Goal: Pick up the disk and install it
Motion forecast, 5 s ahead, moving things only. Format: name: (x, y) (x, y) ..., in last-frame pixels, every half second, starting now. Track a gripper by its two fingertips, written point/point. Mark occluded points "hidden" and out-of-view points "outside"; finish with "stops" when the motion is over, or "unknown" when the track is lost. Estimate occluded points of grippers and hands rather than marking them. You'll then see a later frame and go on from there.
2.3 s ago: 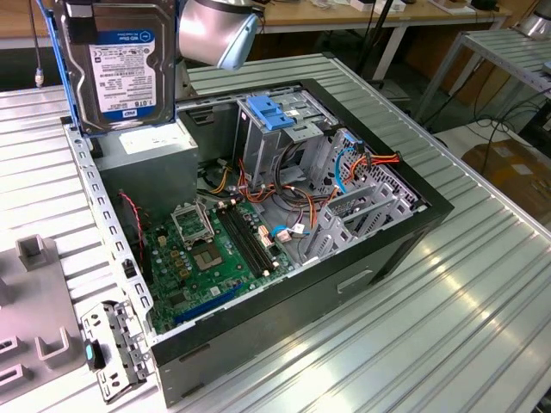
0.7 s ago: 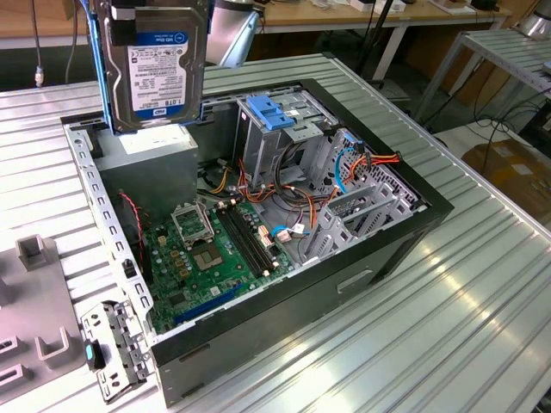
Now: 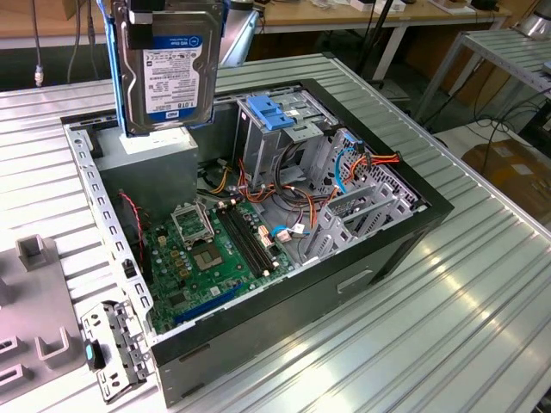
hard disk in blue caddy: (166, 62) (175, 62) (180, 63) (181, 63) (182, 63) (182, 64) (186, 67) (189, 71) (192, 74) (194, 76) (196, 77)
gripper: (129, 32)/(137, 47) (138, 33)/(147, 48) (149, 33)/(158, 48) (149, 33)/(158, 47) (149, 33)/(158, 47) (150, 33)/(159, 48) (151, 35)/(160, 50) (154, 39)/(163, 54) (158, 44)/(167, 60) (160, 47)/(170, 63) (162, 48)/(171, 64)

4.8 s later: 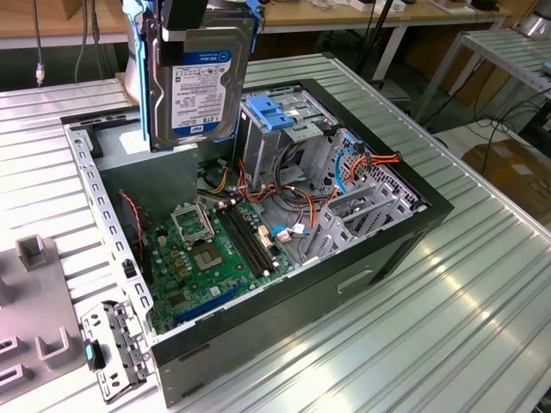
hard disk in blue caddy: (195, 77) (199, 77) (203, 77) (207, 77) (211, 79) (216, 82) (220, 86) (225, 89) (228, 92) (230, 95) (232, 96)
gripper: (161, 47)/(170, 64) (164, 48)/(173, 64) (170, 48)/(180, 64) (176, 48)/(186, 64) (179, 48)/(190, 64) (184, 48)/(194, 64) (189, 52)/(199, 69) (194, 59)/(205, 76) (197, 63)/(208, 80) (198, 64)/(209, 81) (200, 67)/(211, 84)

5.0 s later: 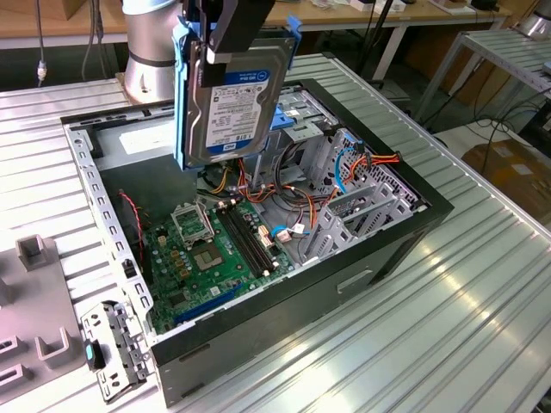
hard disk in blue caddy: (232, 96) (243, 108) (257, 115) (274, 113) (290, 111) (305, 109) (313, 108) (322, 110) (332, 111) (343, 109) (352, 114)
gripper: (200, 67)/(211, 84) (209, 79)/(221, 97) (228, 87)/(241, 106) (246, 86)/(260, 105) (266, 84)/(280, 101) (285, 81)/(299, 98) (294, 80)/(308, 97) (298, 85)/(312, 101) (314, 85)/(328, 101) (326, 83)/(341, 99) (333, 85)/(348, 101)

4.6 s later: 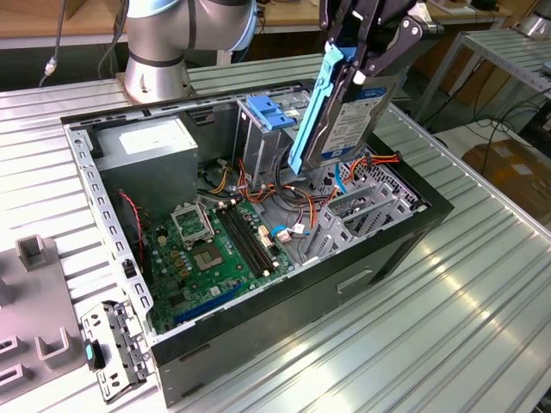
hard disk in blue caddy: (348, 108) (353, 115) (362, 122) (373, 127) (378, 127) (381, 130) (381, 137) (381, 144) (381, 151) (381, 157) (380, 159)
gripper: (329, 83)/(344, 99) (335, 88)/(350, 104) (346, 100)/(361, 117) (357, 101)/(373, 118) (365, 101)/(381, 117) (367, 106)/(383, 122) (370, 111)/(386, 127) (372, 119)/(387, 135) (374, 129)/(389, 145) (371, 136)/(386, 152) (370, 138)/(385, 154)

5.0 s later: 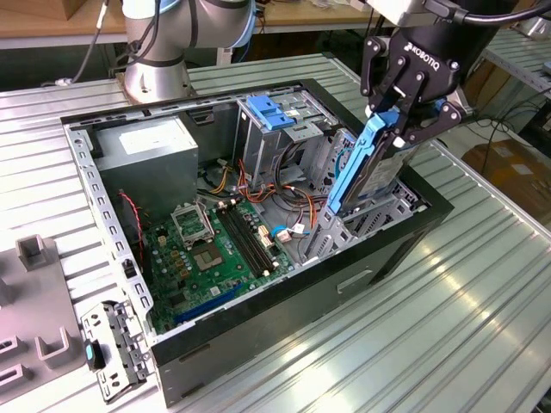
hard disk in blue caddy: (380, 159) (380, 159) (380, 159) (381, 157) (381, 159) (381, 160) (381, 161) (380, 162) (380, 164) (371, 181) (354, 214)

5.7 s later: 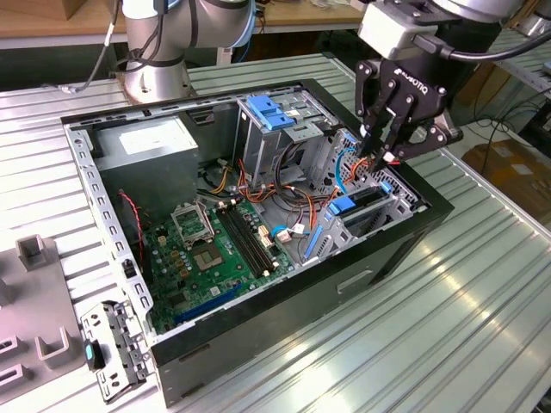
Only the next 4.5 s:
gripper: (362, 151)/(379, 170) (366, 167)/(368, 169) (363, 174)/(364, 174) (360, 179)/(361, 179) (360, 180)/(360, 180) (360, 180)/(360, 180) (360, 180)/(360, 180) (357, 186)/(357, 186) stops

